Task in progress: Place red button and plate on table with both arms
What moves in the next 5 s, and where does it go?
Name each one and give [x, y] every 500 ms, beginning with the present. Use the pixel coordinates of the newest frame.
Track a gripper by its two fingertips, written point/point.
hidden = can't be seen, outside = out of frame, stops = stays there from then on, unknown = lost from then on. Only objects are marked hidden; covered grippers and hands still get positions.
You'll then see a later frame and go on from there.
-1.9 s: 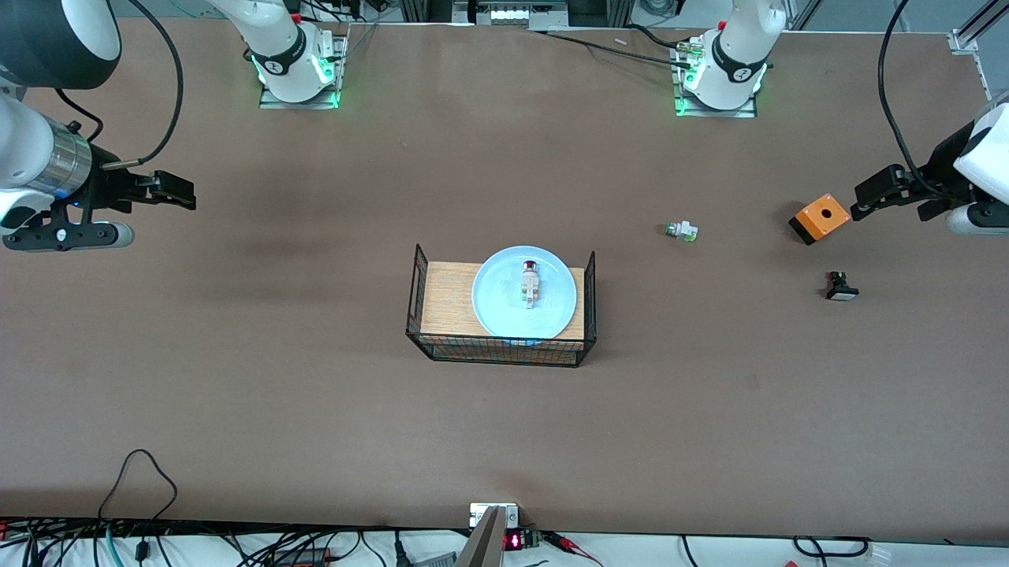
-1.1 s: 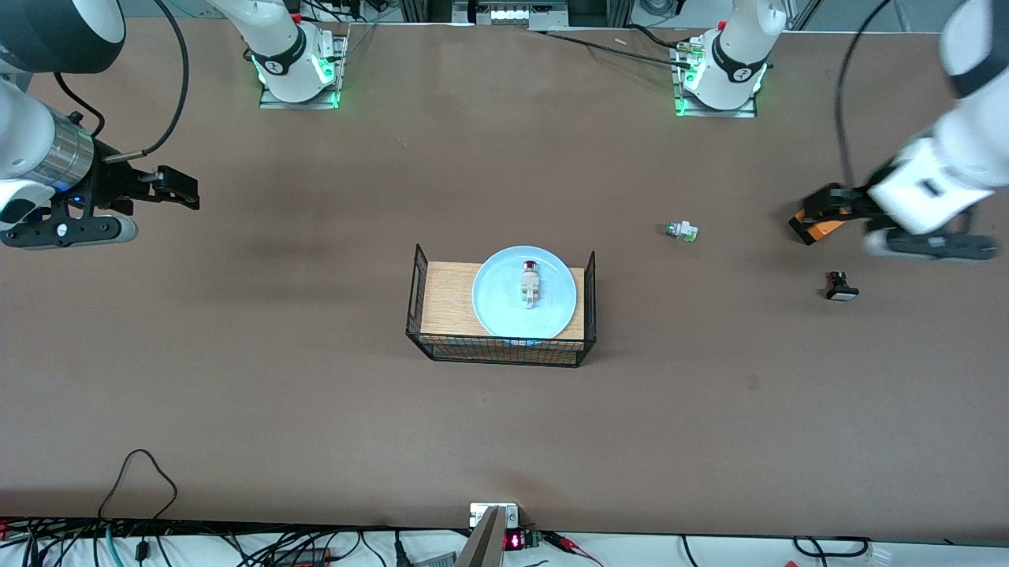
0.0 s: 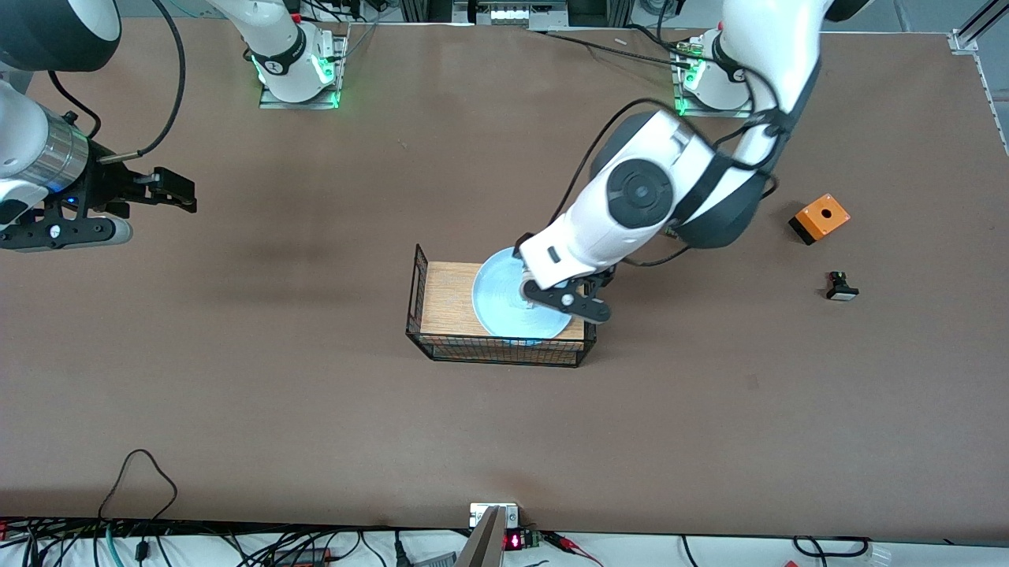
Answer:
red button with white body: hidden hidden hidden hidden [648, 257] [701, 267] [791, 284] [810, 283] [781, 271] [765, 270] [750, 268]
robot's left gripper: [527, 263]/[576, 279] [509, 271]/[556, 283] [511, 281]/[548, 290] [518, 288]/[535, 292] [566, 243]/[588, 246] [732, 294]/[754, 294] [816, 296]/[836, 296] [816, 292]/[834, 291] [768, 272]/[783, 271] [739, 271]/[753, 270] [735, 272]/[763, 274]
robot's right gripper: [129, 212]/[191, 207] [112, 203]/[173, 202] [133, 216]/[189, 214] [171, 231]/[218, 226] [253, 218]/[300, 220] [353, 210]/[398, 228] [427, 229]/[472, 243] [461, 257]/[503, 272] [461, 268]/[502, 283] [459, 284]/[498, 298] [472, 288]/[493, 295]

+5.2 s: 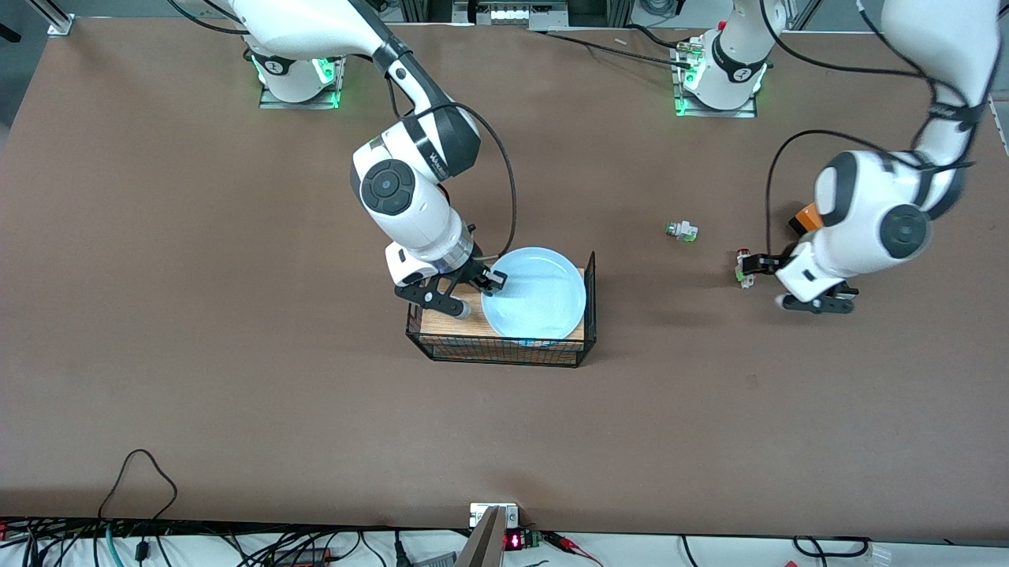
light blue plate: [533, 294] [534, 293] [521, 262] [506, 228] [456, 213] [337, 233] [288, 263] [281, 287] [282, 308] [282, 324] [278, 328]
robot's left gripper: [745, 272]/[786, 274] [794, 271]/[843, 274] [839, 266]/[897, 269] [861, 269]/[922, 266] [864, 270]/[926, 267] [869, 264]/[934, 260] [859, 261]/[923, 257] [864, 253]/[929, 250] stops
robot's right gripper: [483, 289]/[491, 291] [489, 281]/[491, 282] [478, 262]/[479, 262] [475, 218]/[477, 218] [409, 184]/[411, 185] [275, 228]/[277, 228] [236, 266]/[237, 266] [246, 317]/[247, 316] [252, 335]/[253, 335] [244, 344]/[245, 343] [239, 348]/[240, 348]

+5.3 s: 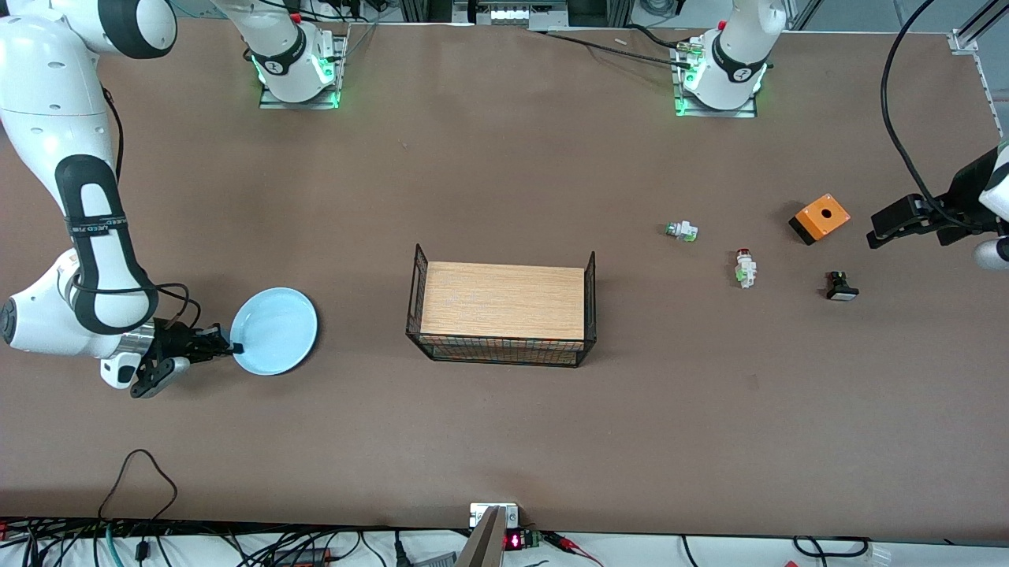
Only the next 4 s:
robot's right gripper: [239, 350]/[240, 349] [236, 356]/[251, 344] [216, 369]/[243, 346] [189, 334]/[230, 318] [159, 262]/[213, 252] [149, 224]/[206, 214] [131, 228]/[191, 219] [139, 192]/[199, 182] [135, 178]/[195, 169]

